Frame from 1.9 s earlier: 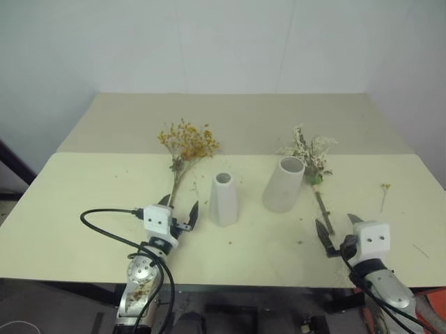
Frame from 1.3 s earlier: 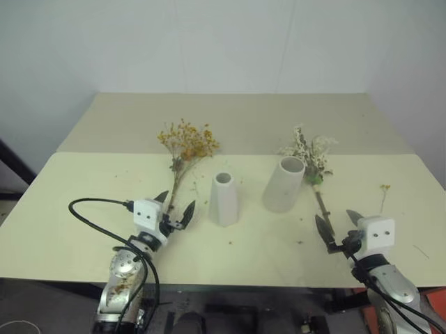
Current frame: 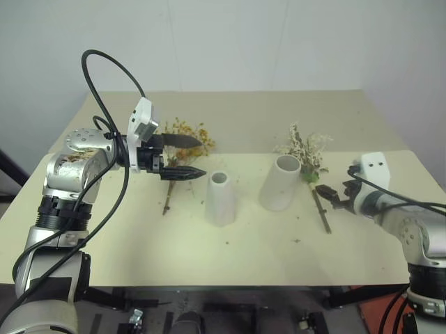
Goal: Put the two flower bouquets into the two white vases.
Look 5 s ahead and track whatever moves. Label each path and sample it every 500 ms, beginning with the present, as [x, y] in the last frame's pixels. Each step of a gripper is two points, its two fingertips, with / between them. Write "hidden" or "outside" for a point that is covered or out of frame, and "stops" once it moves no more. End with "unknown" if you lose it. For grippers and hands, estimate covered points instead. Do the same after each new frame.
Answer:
white and pink flower bouquet: [306, 164] [306, 164] [306, 164] [307, 161] [351, 108] [377, 40] [362, 38] [348, 42] [336, 53] [323, 63] [311, 73]
left gripper: [203, 144]/[207, 173] [204, 146]/[208, 175] [205, 144]/[208, 173] [210, 143]/[212, 171] [214, 134]/[217, 164] stops
right gripper: [315, 188]/[343, 183] [308, 193]/[332, 184] [300, 194]/[323, 183] [311, 188]/[314, 184] [334, 150]/[337, 147] [340, 81]/[344, 80] [324, 73]/[328, 73] [311, 79]/[315, 79] [301, 96]/[305, 96] [290, 113]/[295, 112] [281, 125]/[289, 123]

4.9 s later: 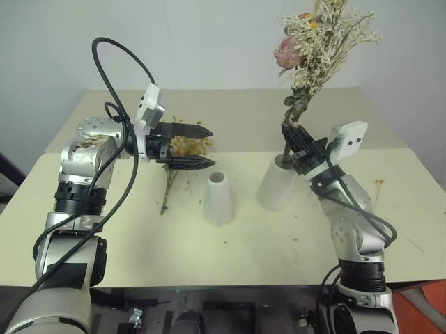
yellow flower bouquet: [183, 154] [183, 154] [183, 154] [183, 154] [183, 154] [183, 154] [183, 154] [186, 131] [191, 94] [195, 57] [209, 38]
white and pink flower bouquet: [313, 70] [302, 87] [295, 102] [298, 103] [300, 104] [300, 103] [300, 103] [302, 104] stops
left gripper: [213, 134]/[215, 163] [213, 134]/[215, 163] [213, 134]/[215, 163] [194, 143]/[203, 165] [174, 151]/[191, 167] [173, 160]/[186, 176] [175, 170]/[189, 186] [178, 160]/[191, 173] [184, 137]/[191, 144] [190, 113]/[191, 115] [209, 98]/[211, 101]
right gripper: [282, 124]/[287, 122] [277, 132]/[296, 127] [274, 142]/[303, 133] [279, 160]/[302, 142] [285, 177]/[301, 151] [283, 182]/[298, 154] [283, 185]/[298, 156] [285, 187]/[299, 158] [286, 190]/[301, 161] [288, 193]/[302, 164] [289, 197]/[302, 167]

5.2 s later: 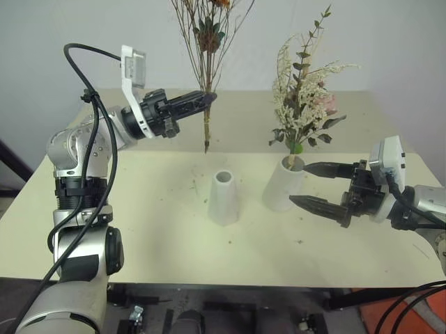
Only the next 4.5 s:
yellow flower bouquet: [211, 33] [234, 39] [239, 50] [244, 60] [244, 75] [242, 86] [240, 111] [237, 137] [237, 141] [237, 141]
left gripper: [215, 94]/[217, 97] [236, 104]/[237, 107] [239, 116]/[240, 119] [242, 125]/[242, 128] [240, 139]/[241, 142] [236, 144]/[238, 148] [227, 149]/[235, 161] [218, 155]/[232, 174] [199, 161]/[204, 186] [184, 164]/[185, 193]
right gripper: [289, 198]/[302, 168] [289, 199]/[302, 169] [288, 199]/[301, 168] [286, 198]/[300, 168] [287, 199]/[300, 169] [287, 200]/[300, 169] [287, 200]/[300, 169] [287, 200]/[300, 168] [294, 201]/[308, 171] [302, 202]/[318, 175]

